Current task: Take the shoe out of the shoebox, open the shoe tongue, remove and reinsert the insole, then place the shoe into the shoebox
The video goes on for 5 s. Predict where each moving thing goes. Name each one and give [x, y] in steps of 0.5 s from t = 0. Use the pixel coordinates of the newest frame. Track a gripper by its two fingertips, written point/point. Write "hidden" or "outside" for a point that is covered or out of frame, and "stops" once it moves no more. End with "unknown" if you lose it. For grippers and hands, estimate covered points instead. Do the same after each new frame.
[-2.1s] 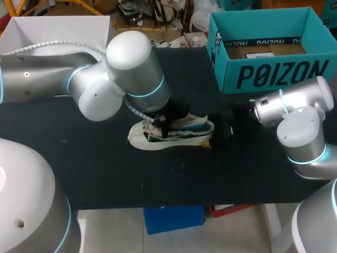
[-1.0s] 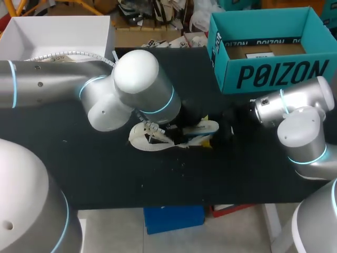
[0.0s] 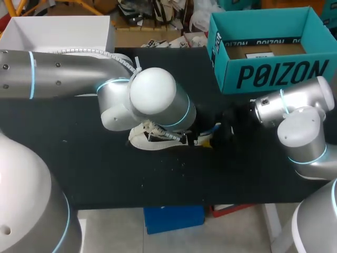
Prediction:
blue and white insole: [182, 131] [184, 129] [189, 116] [193, 104] [201, 92] [208, 83] [208, 81] [206, 82] stops
robot's left gripper: [199, 127]/[199, 129] [198, 128]/[198, 130] [210, 100]/[211, 102] [199, 92]/[199, 94] [202, 79]/[202, 80] [209, 67]/[208, 68] [205, 62]/[204, 63] [203, 63]/[202, 64] stops
robot's right gripper: [202, 142]/[202, 125] [202, 142]/[202, 125] [202, 142]/[202, 125] [202, 142]/[202, 125] [202, 142]/[202, 125] [202, 142]/[202, 125] [202, 142]/[202, 125] [202, 142]/[202, 125] [212, 140]/[209, 119] [218, 132]/[214, 111] [212, 129]/[207, 109]

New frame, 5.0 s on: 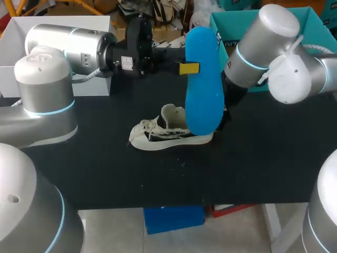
robot's right gripper: [212, 129]/[207, 109] [207, 131]/[202, 111] [203, 131]/[199, 110] [202, 129]/[197, 108] [204, 132]/[200, 111] [206, 136]/[204, 115] [205, 138]/[202, 117] [207, 139]/[203, 119] [214, 132]/[210, 111] [204, 125]/[199, 105] [190, 124]/[184, 104]

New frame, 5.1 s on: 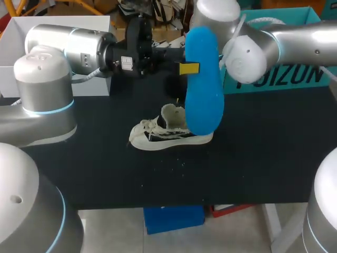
canvas sneaker: [172, 131] [172, 131] [172, 131] [177, 122] [186, 105] [189, 96] [187, 97] [185, 105] [188, 113] stops
robot's right gripper: [187, 125]/[182, 105] [181, 127]/[176, 108] [179, 122]/[177, 115] [179, 118]/[179, 118] [193, 92]/[193, 92] [191, 86]/[192, 85] [189, 88]/[190, 88] [190, 102]/[190, 102] [193, 106]/[197, 106] [185, 99]/[208, 99] [190, 85]/[216, 90]

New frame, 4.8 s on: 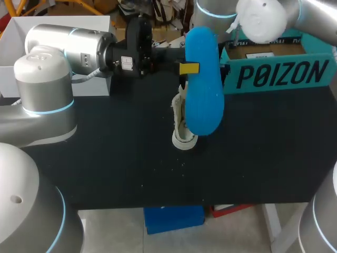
blue and white insole: [204, 82] [204, 82] [204, 82] [204, 82] [206, 87] [206, 92] [206, 109] [204, 138] [196, 149] [194, 154] [187, 144]
robot's left gripper: [201, 63]/[201, 64] [201, 63]/[201, 64] [201, 63]/[201, 64] [201, 63]/[201, 64] [204, 71]/[204, 72] [209, 83]/[209, 85] [213, 107]/[213, 109] [206, 137]/[206, 139] [203, 154]/[203, 155] [200, 160]/[200, 162] [193, 155]/[193, 156]
robot's right gripper: [185, 89]/[212, 92] [194, 85]/[219, 93] [205, 75]/[222, 92] [211, 71]/[218, 91] [215, 74]/[216, 94] stops

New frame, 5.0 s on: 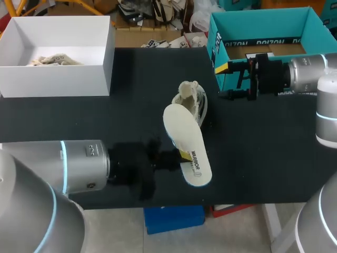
blue and white insole: [187, 144] [189, 142] [178, 130] [175, 112] [180, 100] [182, 98] stops
robot's left gripper: [193, 155]/[193, 156] [194, 154]/[193, 155] [181, 149]/[181, 149] [177, 125]/[177, 125] [183, 112]/[183, 113] [183, 109]/[183, 110] [183, 108]/[182, 109] [183, 108]/[182, 109] [183, 108]/[182, 109] [181, 105]/[179, 108] [171, 99]/[156, 112]
robot's right gripper: [215, 72]/[217, 92] [215, 72]/[217, 92] [215, 72]/[217, 92] [215, 72]/[217, 92] [215, 72]/[217, 92] [215, 72]/[217, 92] [210, 77]/[212, 95] [196, 85]/[197, 98] [187, 89]/[188, 96] [184, 94]/[185, 95] [184, 94]/[185, 95]

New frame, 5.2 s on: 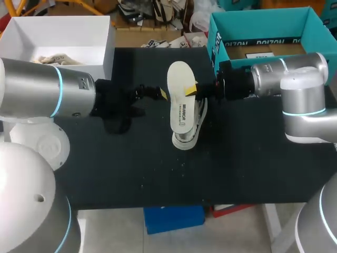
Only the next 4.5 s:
robot's left gripper: [168, 95]/[149, 109] [180, 102]/[156, 113] [195, 99]/[167, 106] [199, 97]/[170, 103] [199, 79]/[171, 84] [195, 62]/[168, 66] [194, 51]/[167, 56] [196, 57]/[169, 63] [203, 77]/[174, 82] [207, 98]/[177, 103]

